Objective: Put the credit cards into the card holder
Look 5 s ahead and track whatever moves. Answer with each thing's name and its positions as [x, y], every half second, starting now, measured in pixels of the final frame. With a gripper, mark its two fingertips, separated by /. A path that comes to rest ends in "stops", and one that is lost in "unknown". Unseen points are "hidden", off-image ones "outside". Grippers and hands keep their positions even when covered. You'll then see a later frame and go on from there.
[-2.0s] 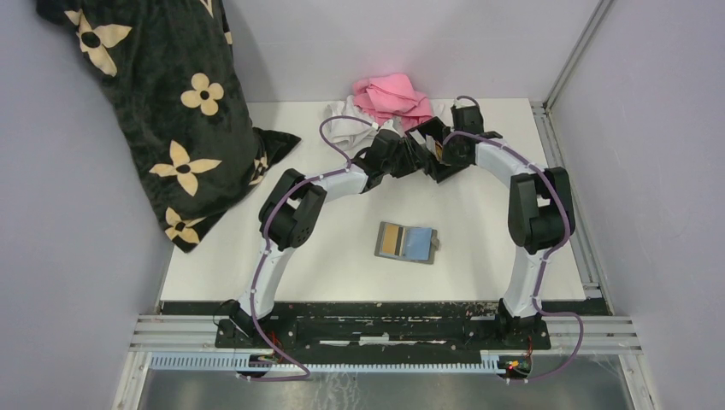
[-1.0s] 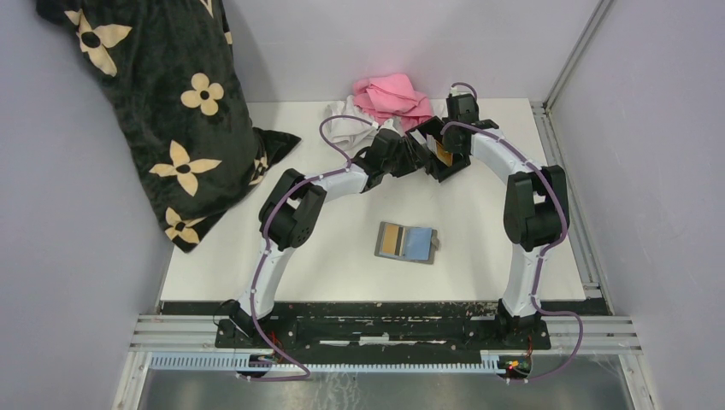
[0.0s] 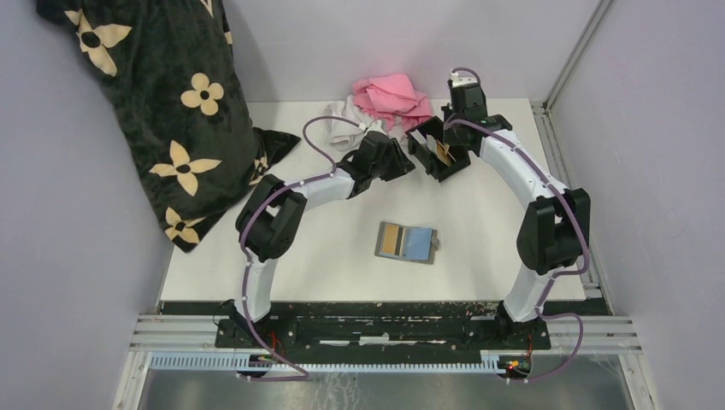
gold credit card: [444, 152] [441, 164] [427, 196] [414, 222] [407, 223] [406, 222] [406, 218] [408, 216] [402, 212] [397, 217] [402, 229]
robot's left gripper: [406, 169]/[414, 166] [395, 172]/[404, 169] [399, 201]/[406, 201] [401, 209]/[406, 209] [405, 214]/[407, 215] [405, 216]/[406, 216] [406, 220]/[406, 220] [407, 218]/[407, 218] [403, 211]/[403, 211] [396, 217]/[396, 217] [402, 231]/[402, 231]
robot's right gripper: [452, 136]/[452, 136] [449, 163]/[449, 163] [438, 207]/[438, 207] [427, 220]/[427, 220] [422, 220]/[422, 220] [420, 219]/[420, 219] [421, 213]/[421, 213] [425, 209]/[427, 210] [429, 209]/[434, 212] [421, 220]/[427, 223] [421, 239]/[421, 239]

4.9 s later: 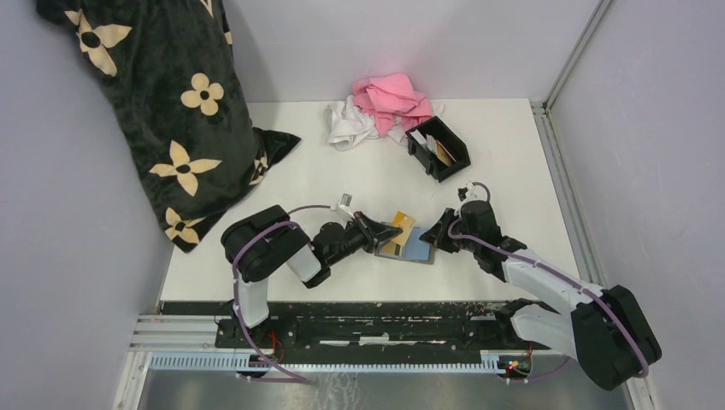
gold credit card: [402, 228] [402, 239] [400, 245] [400, 244] [402, 242] stops
robot's left gripper: [402, 229]/[402, 229] [402, 240]/[402, 240] [401, 248]/[401, 248] [402, 246]/[402, 246] [406, 243]/[406, 243] [407, 242]/[407, 242] [410, 240]/[410, 240] [412, 241]/[412, 241] [411, 243]/[413, 242] stops
robot's right gripper: [421, 237]/[421, 237] [428, 248]/[428, 248] [427, 246]/[427, 246] [426, 246]/[426, 246] [426, 245]/[426, 245] [425, 245]/[425, 245] [424, 245]/[424, 245] [432, 247]/[435, 248] stops

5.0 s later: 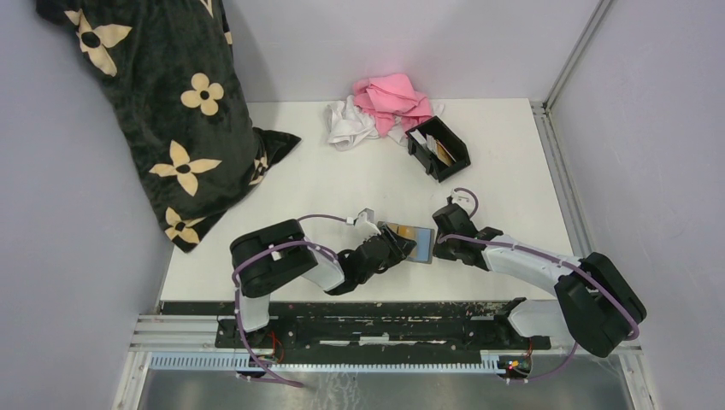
gold credit card: [404, 240] [404, 240] [403, 241] [400, 243] [399, 243] [399, 243] [399, 242] [396, 243] [391, 245] stops
grey and blue card holder: [404, 242] [404, 242] [403, 243] [401, 245] [400, 246] [401, 246] [401, 245] [398, 245] [394, 246] [390, 248] [389, 249]
robot's left gripper: [407, 247]/[414, 243] [407, 248]/[416, 244] [405, 249]/[415, 244] [401, 252]/[411, 247] [400, 252]/[412, 246] [401, 251]/[411, 246] [401, 251]/[410, 246] [400, 250]/[411, 245] [395, 251]/[409, 243] [386, 255]/[400, 247] [384, 259]/[398, 250]
robot's right gripper: [435, 250]/[437, 250] [434, 249]/[436, 249] [434, 249]/[436, 249] [432, 247]/[434, 247] [431, 247]/[433, 247] [434, 248]/[435, 248] [424, 243]/[426, 244] [421, 240]/[422, 240] [414, 233]/[415, 234] stops

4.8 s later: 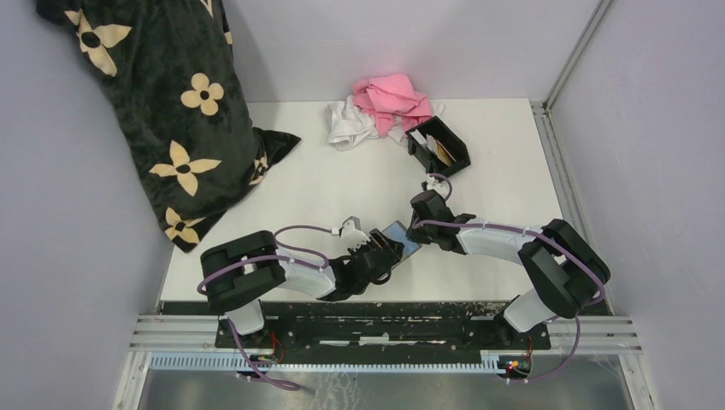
robot's left gripper: [385, 258]/[399, 249] [381, 262]/[395, 253] [377, 266]/[392, 257] [376, 266]/[391, 257] [376, 265]/[391, 257] [363, 268]/[380, 260] [344, 272]/[362, 264] [360, 262]/[378, 256] [368, 258]/[385, 252] [374, 256]/[391, 250] [379, 254]/[395, 247]

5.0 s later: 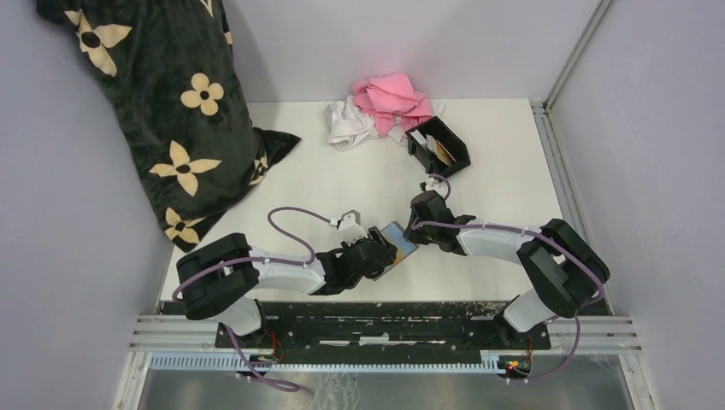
robot's left gripper: [379, 254]/[395, 247] [381, 253]/[397, 246] [384, 252]/[399, 245] [377, 246]/[392, 239] [363, 255]/[378, 248] stops
robot's right gripper: [406, 234]/[407, 234] [404, 232]/[405, 233] [404, 232]/[405, 233] [406, 233]/[407, 233] [414, 241]/[416, 241] [411, 247]/[414, 246] [407, 253]/[409, 253] [401, 265]/[404, 264] stops

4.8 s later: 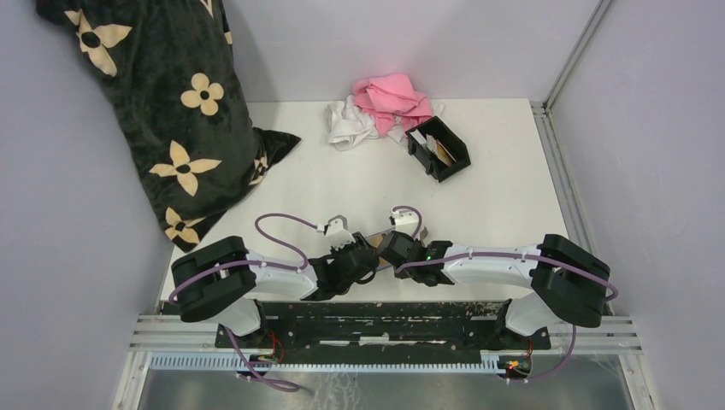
robot's right gripper: [399, 264]/[401, 264] [400, 265]/[402, 265] [405, 266]/[408, 266] [410, 260]/[412, 260] [408, 256]/[411, 255] [408, 254]/[410, 254] [405, 257]/[407, 256] [405, 260]/[408, 260] [407, 259]/[409, 258] [409, 256]/[411, 256] [412, 250]/[415, 249]

